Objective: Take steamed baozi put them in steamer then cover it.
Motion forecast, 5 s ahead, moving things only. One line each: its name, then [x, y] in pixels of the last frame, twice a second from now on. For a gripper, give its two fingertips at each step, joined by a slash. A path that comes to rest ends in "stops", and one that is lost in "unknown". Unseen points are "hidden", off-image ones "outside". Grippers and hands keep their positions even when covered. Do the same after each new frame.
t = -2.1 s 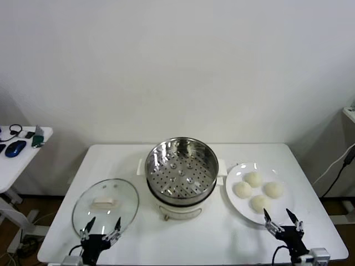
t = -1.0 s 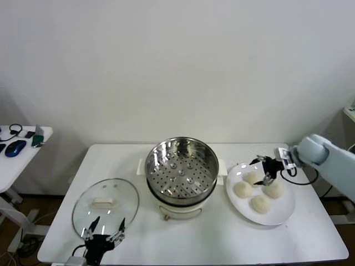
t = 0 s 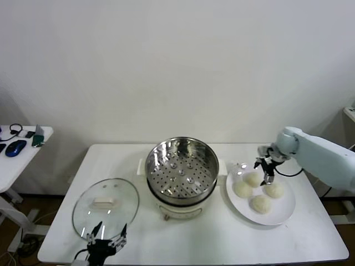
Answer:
white baozi: [253, 179] [252, 178] [242, 149] [202, 146] [185, 157] [183, 159] stops
white baozi: [242, 190] [242, 190] [242, 190] [242, 190] [242, 190] [242, 190] [242, 190] [242, 190] [242, 190] [241, 187] [241, 143]
robot's right gripper: [254, 169]/[259, 187] [253, 171]/[256, 184] [238, 136]/[244, 149] [187, 141]/[202, 149] [177, 155]/[191, 159] [173, 150]/[192, 158] [230, 136]/[245, 153] [252, 169]/[258, 189] [245, 180]/[248, 198] [243, 176]/[245, 191] [234, 129]/[237, 145]

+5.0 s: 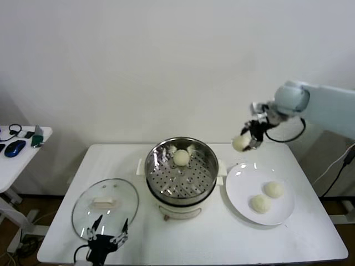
white baozi: [241, 143] [187, 136] [167, 165] [166, 168] [164, 170] stops
white baozi: [260, 203] [260, 203] [260, 203] [260, 203] [260, 203] [260, 203] [259, 203] [260, 201] [237, 176] [202, 150] [188, 183]
robot's right gripper: [234, 129]/[237, 145] [183, 133]/[185, 150] [166, 159]/[169, 175] [166, 155]/[170, 175] [227, 148]/[235, 168] [259, 181]/[267, 202] [258, 192]/[265, 212] [257, 195]/[262, 210] [241, 150]/[250, 165] [187, 150]/[205, 159] [178, 183]/[196, 185]

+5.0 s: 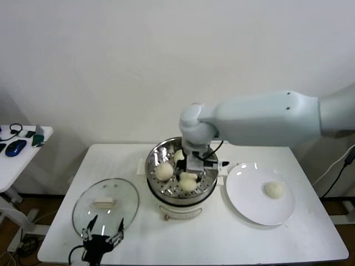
white baozi: [188, 182] [181, 187] stops
white baozi: [273, 190] [273, 190] [273, 190] [273, 190] [273, 190] [273, 189] [272, 187] [259, 163] [224, 148] [202, 157] [198, 169]
robot's left gripper: [97, 215]/[122, 218] [97, 215]/[122, 217] [98, 212]/[123, 215] [99, 208]/[124, 211] [97, 210]/[122, 213] [96, 212]/[121, 214] [96, 213]/[121, 215] [99, 209]/[124, 212] [99, 207]/[124, 210] [96, 208]/[121, 211] [96, 207]/[121, 210]
robot's right gripper: [178, 182]/[196, 185] [171, 186]/[190, 188] [192, 154]/[214, 163] [260, 147]/[273, 166] [276, 171]/[285, 190] [273, 178]/[280, 197] [271, 182]/[275, 197] [258, 157]/[264, 171] [214, 133]/[221, 150] [196, 157]/[203, 172] [195, 166]/[202, 181]

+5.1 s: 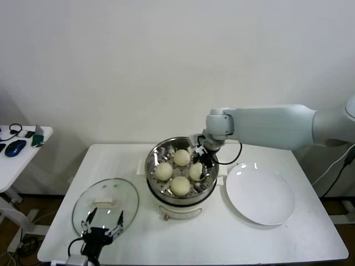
robot's left gripper: [96, 208]/[121, 210] [95, 207]/[121, 210] [94, 201]/[120, 203] [94, 187]/[121, 190] [89, 182]/[116, 186] [71, 182]/[99, 189] [85, 203]/[99, 213] [95, 200]/[102, 211] [97, 190]/[103, 201] [100, 191]/[103, 198] [101, 193]/[101, 194]
robot's right gripper: [194, 165]/[201, 180] [193, 152]/[200, 171] [188, 102]/[181, 122] [241, 99]/[224, 111] [274, 144]/[254, 150] [288, 183]/[266, 185] [291, 200]/[269, 200] [293, 208]/[271, 207] [293, 214]/[270, 212] stops

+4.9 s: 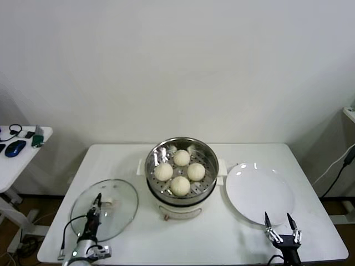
glass lid with white handle: [104, 211] [95, 192] [110, 172] [145, 164] [181, 164] [182, 165] stops
robot's left gripper: [101, 193]/[101, 195] [90, 178]/[91, 179] [91, 149]/[92, 151] [132, 141]/[133, 143] [176, 142]/[176, 143] [181, 143]/[181, 144] [177, 146]/[177, 148] [178, 147]/[178, 148] [177, 148]/[177, 150] [174, 145]/[175, 154] [171, 145]/[180, 162]
robot's right gripper: [291, 214]/[268, 212] [294, 214]/[271, 211] [294, 211]/[270, 209] [295, 208]/[271, 206] [299, 208]/[275, 205] [300, 210]/[277, 207] [301, 211]/[277, 208] [300, 211]/[276, 208] [300, 211]/[276, 208] [298, 210]/[275, 207] [296, 210]/[272, 206]

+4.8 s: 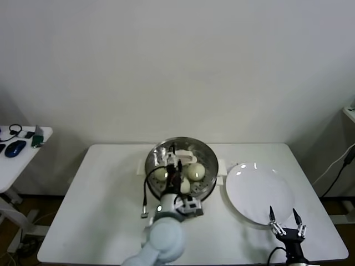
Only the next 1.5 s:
robot's left gripper: [173, 144]/[179, 159] [160, 144]/[175, 160] [104, 157]/[130, 163] [87, 190]/[112, 190]
robot's right gripper: [297, 210]/[273, 207] [293, 207]/[270, 204] [290, 206]/[266, 205] [285, 206]/[262, 205]

